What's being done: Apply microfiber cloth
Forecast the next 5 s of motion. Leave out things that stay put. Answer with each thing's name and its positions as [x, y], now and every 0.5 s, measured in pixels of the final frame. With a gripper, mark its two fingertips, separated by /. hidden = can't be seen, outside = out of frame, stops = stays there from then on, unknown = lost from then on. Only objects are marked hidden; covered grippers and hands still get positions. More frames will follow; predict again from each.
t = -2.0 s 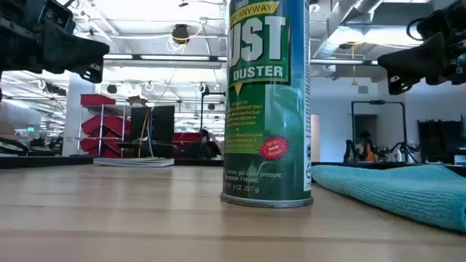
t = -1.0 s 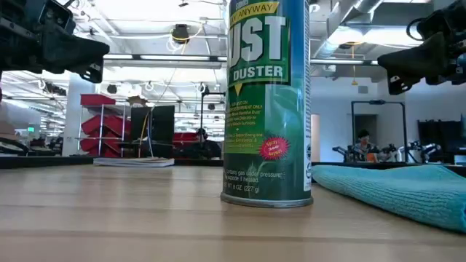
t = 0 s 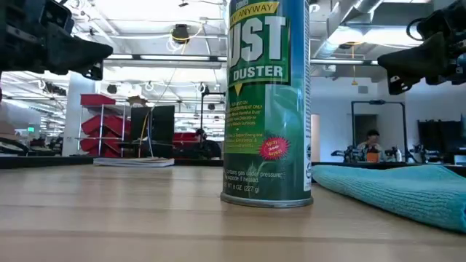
left gripper: [113, 49]/[110, 51] [119, 56]/[116, 57] [134, 61]/[130, 62] [169, 63]/[165, 64] [212, 73]/[209, 75] [240, 89]/[236, 90] [256, 89]/[253, 90] [261, 47]/[257, 49] [264, 64]/[260, 65] [279, 80]/[275, 82] [287, 95]/[283, 96]
right gripper: [377, 60]/[380, 62] [377, 60]/[380, 62] [377, 60]/[380, 62] [377, 60]/[380, 62] [377, 60]/[380, 62] [377, 58]/[380, 61] [378, 55]/[381, 57] [379, 55]/[382, 57] [399, 40]/[402, 42] [402, 42]/[404, 45] [393, 50]/[396, 53]

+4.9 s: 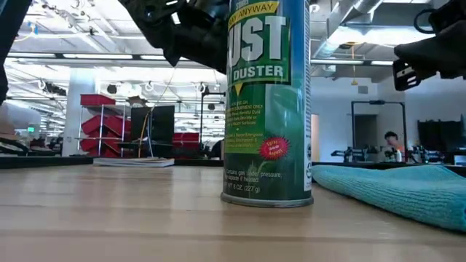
left gripper: [284, 92]/[280, 93] [298, 106]/[294, 107] [312, 120]/[308, 122] [323, 135]/[320, 136] [327, 151]/[323, 153] [320, 151]/[316, 153] [313, 151]/[309, 153] [306, 151]/[303, 153] [296, 152]/[293, 153] [267, 147]/[263, 149] [250, 122]/[246, 123]
right gripper: [394, 49]/[397, 52] [390, 54]/[393, 56] [386, 59]/[389, 61] [383, 63]/[386, 65] [382, 65]/[385, 68] [383, 65]/[385, 68] [383, 65]/[386, 68] [385, 67]/[387, 69] [391, 73]/[394, 75] [390, 73]/[392, 75] [381, 76]/[384, 78]

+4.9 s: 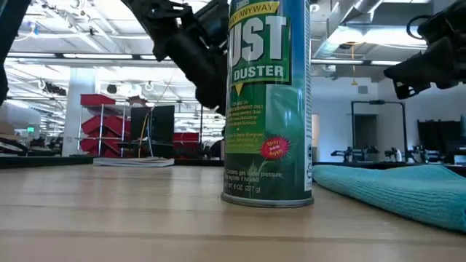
left gripper: [252, 125]/[248, 127] [242, 108]/[239, 109] [227, 96]/[223, 97] [199, 97]/[195, 98] [189, 90]/[186, 91] [189, 100]/[186, 101] [190, 98]/[187, 101] [191, 103]/[188, 105] [190, 106]/[187, 109] [189, 109]/[186, 112] [189, 110]/[186, 116]
right gripper: [384, 72]/[387, 74] [369, 92]/[372, 94] [358, 110]/[361, 111] [359, 116]/[362, 117] [359, 118]/[362, 119] [360, 124]/[363, 126] [355, 126]/[357, 127] [347, 127]/[350, 129] [341, 127]/[344, 129] stops

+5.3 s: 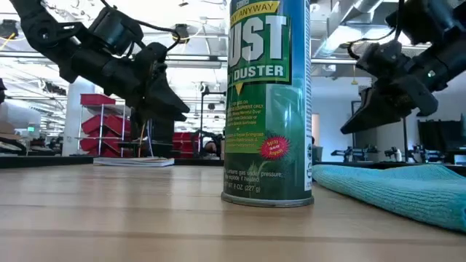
left gripper: [189, 110]/[186, 119] [201, 133]/[197, 143] [218, 143]/[213, 154] [221, 141]/[216, 151] [221, 143]/[214, 153] [220, 147]/[210, 156] [219, 151]/[206, 159] [221, 157]/[211, 166] [224, 163]/[217, 172] [227, 162]/[220, 171] [228, 162]/[221, 172]
right gripper: [340, 130]/[343, 132] [332, 151]/[335, 152] [330, 152]/[333, 154] [317, 151]/[320, 153] [310, 165]/[314, 167] [305, 167]/[309, 168] [300, 168]/[303, 169] [299, 168]/[303, 170] [299, 168]/[303, 170] [299, 168]/[303, 170] [293, 168]/[296, 169]

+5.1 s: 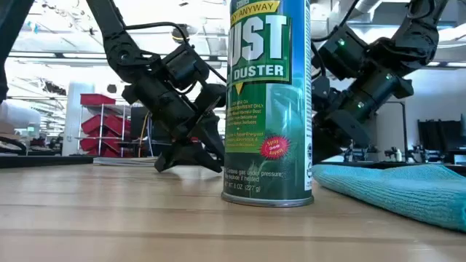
teal-cased phone: hidden hidden [246, 173] [242, 173] [240, 173] [235, 173] [228, 172] [221, 171] [219, 170] [219, 166] [223, 157]
left gripper: [228, 162]/[221, 172] [227, 164]/[220, 172] [225, 165]/[216, 172] [224, 165]/[214, 171] [224, 165]/[214, 171] [223, 165]/[212, 170] [223, 164]/[210, 169] [222, 163]/[208, 168] [221, 161]/[209, 167] [220, 156]/[212, 163] [223, 145]/[216, 154]
right gripper: [291, 167]/[295, 169] [287, 170]/[291, 171] [276, 170]/[280, 172] [273, 170]/[276, 172] [271, 170]/[274, 172] [267, 170]/[270, 171] [261, 169]/[265, 171] [256, 169]/[260, 170] stops

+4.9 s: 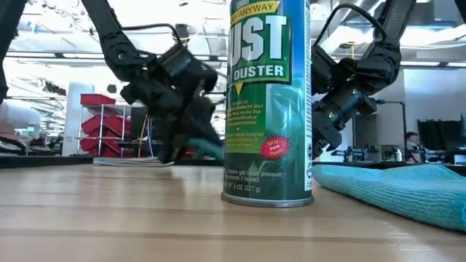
teal-cased phone: [224, 156] [221, 158] [221, 158] [221, 153] [220, 130] [220, 107] [220, 90] [220, 83] [222, 81] [226, 73] [229, 66]
left gripper: [223, 145]/[216, 154] [224, 148]/[217, 156] [229, 146]/[220, 155] [231, 135]/[222, 145] [229, 111]/[222, 120] [228, 87]/[221, 94] [227, 70]/[220, 77] [225, 63]/[220, 71] [223, 67]/[218, 73] [223, 67]/[218, 73] [226, 62]/[220, 68]
right gripper: [256, 169]/[259, 170] [256, 169]/[259, 170] [256, 169]/[259, 170] [264, 151]/[269, 157] [258, 129]/[265, 138] [253, 108]/[260, 119] [248, 89]/[256, 103] [245, 76]/[251, 90] [246, 74]/[249, 81] [246, 68]/[249, 75] [246, 63]/[249, 69]

